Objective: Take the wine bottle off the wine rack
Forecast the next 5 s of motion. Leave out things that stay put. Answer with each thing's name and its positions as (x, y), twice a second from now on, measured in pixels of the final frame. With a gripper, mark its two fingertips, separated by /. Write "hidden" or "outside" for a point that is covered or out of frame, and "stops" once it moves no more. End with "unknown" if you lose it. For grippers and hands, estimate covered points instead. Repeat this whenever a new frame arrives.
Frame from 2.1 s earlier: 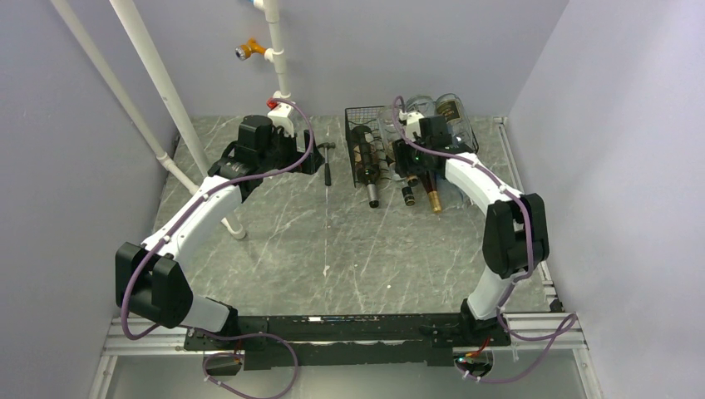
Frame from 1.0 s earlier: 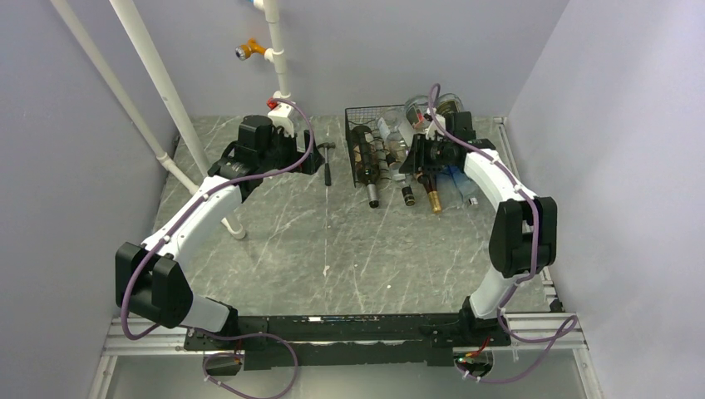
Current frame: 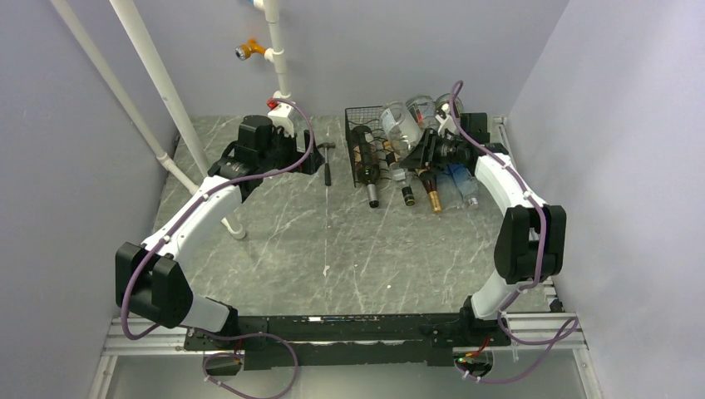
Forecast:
clear bottle with black cap: (407, 136) (393, 143) (379, 151) (368, 166) (361, 193) (355, 220) (354, 235) (361, 238) (365, 237) stops
robot's left gripper: (296, 154)/(323, 160) (296, 154)/(323, 160) (299, 149)/(325, 159) (301, 162)/(325, 171) (284, 195)/(308, 199) (289, 226)/(309, 226) (297, 237)/(312, 234) (292, 228)/(312, 236) (329, 233)/(345, 265) (353, 232)/(362, 265) (368, 226)/(378, 258)
robot's right gripper: (401, 163)/(408, 167) (398, 166)/(404, 169) (385, 175)/(390, 177) (368, 198)/(372, 199) (361, 228)/(364, 227) (371, 255)/(375, 252) (381, 258)/(385, 253) (390, 259)/(395, 253) (398, 255)/(403, 247) stops

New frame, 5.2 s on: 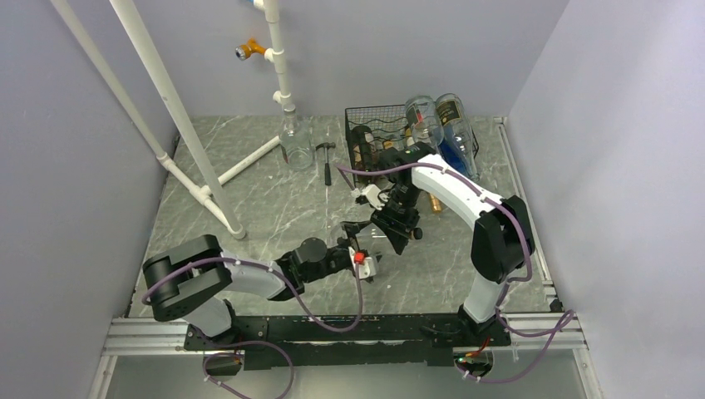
clear bottle with black cap: (369, 234) (369, 233) (369, 233) (367, 235) (366, 234) (365, 228) (366, 227) (366, 226) (363, 226) (354, 227) (346, 227)
robot's left gripper: (373, 223)/(382, 255) (378, 218)/(385, 250) (373, 215)/(381, 245) (370, 218)/(378, 248) (361, 218)/(372, 248) (356, 216)/(367, 246) (357, 216)/(369, 246) (361, 216)/(374, 245) (361, 214)/(375, 242) (350, 213)/(367, 241) (346, 215)/(363, 242)
robot's right gripper: (399, 253)/(403, 246) (401, 252)/(405, 244) (395, 247)/(400, 239) (393, 249)/(397, 241) (386, 249)/(392, 237) (382, 241)/(386, 234) (382, 240)/(386, 232) (383, 237)/(386, 228) (382, 233)/(384, 223) (368, 232)/(371, 221) (349, 237)/(353, 213)

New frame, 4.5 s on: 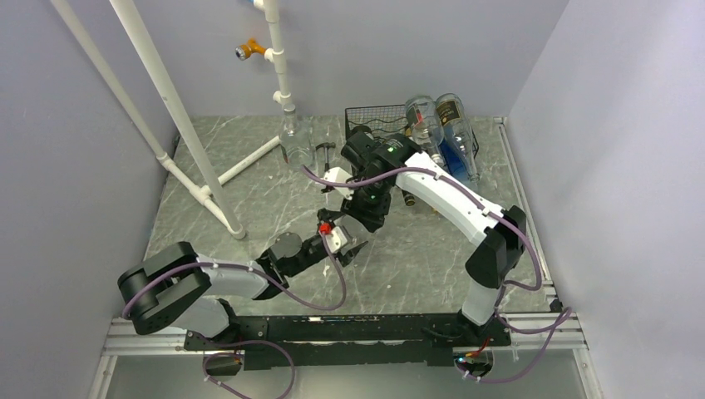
clear bottle with black cap: (355, 227) (346, 227) (343, 227) (343, 227) (343, 227) (342, 227) (333, 222) (302, 202) (274, 179) stops
robot's left gripper: (351, 213)/(367, 241) (346, 215)/(363, 242) (341, 216)/(359, 242) (329, 211)/(352, 235) (324, 202)/(349, 224) (332, 189)/(352, 204) (339, 191)/(348, 197) (294, 166)/(304, 168) (262, 143)/(273, 144) (250, 138)/(277, 137) (241, 133)/(275, 129)
robot's right gripper: (370, 232)/(373, 221) (351, 237)/(354, 215) (341, 223)/(343, 196) (366, 186)/(373, 162) (396, 218)/(403, 195) (406, 230)/(415, 201) (407, 236)/(415, 208) (409, 237)/(417, 209) (410, 236)/(419, 208) stops

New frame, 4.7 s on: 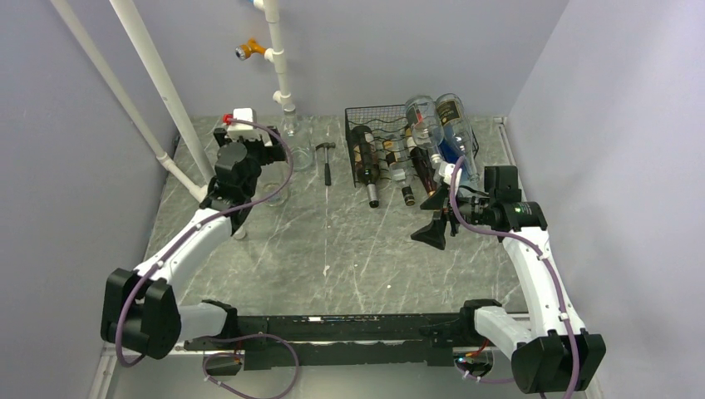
robot's left gripper: (244, 135)/(278, 134) (247, 136)/(280, 133) (274, 147)/(303, 156) (302, 170)/(322, 186) (314, 182)/(331, 199) stops
robot's right gripper: (412, 235)/(420, 207) (414, 234)/(424, 206) (422, 213)/(436, 186) (429, 174)/(452, 160) (428, 151)/(455, 144) (421, 152)/(445, 147) (422, 151)/(441, 148) (422, 154)/(437, 152) (424, 155)/(433, 154) (424, 151)/(433, 152) (424, 145)/(432, 148)

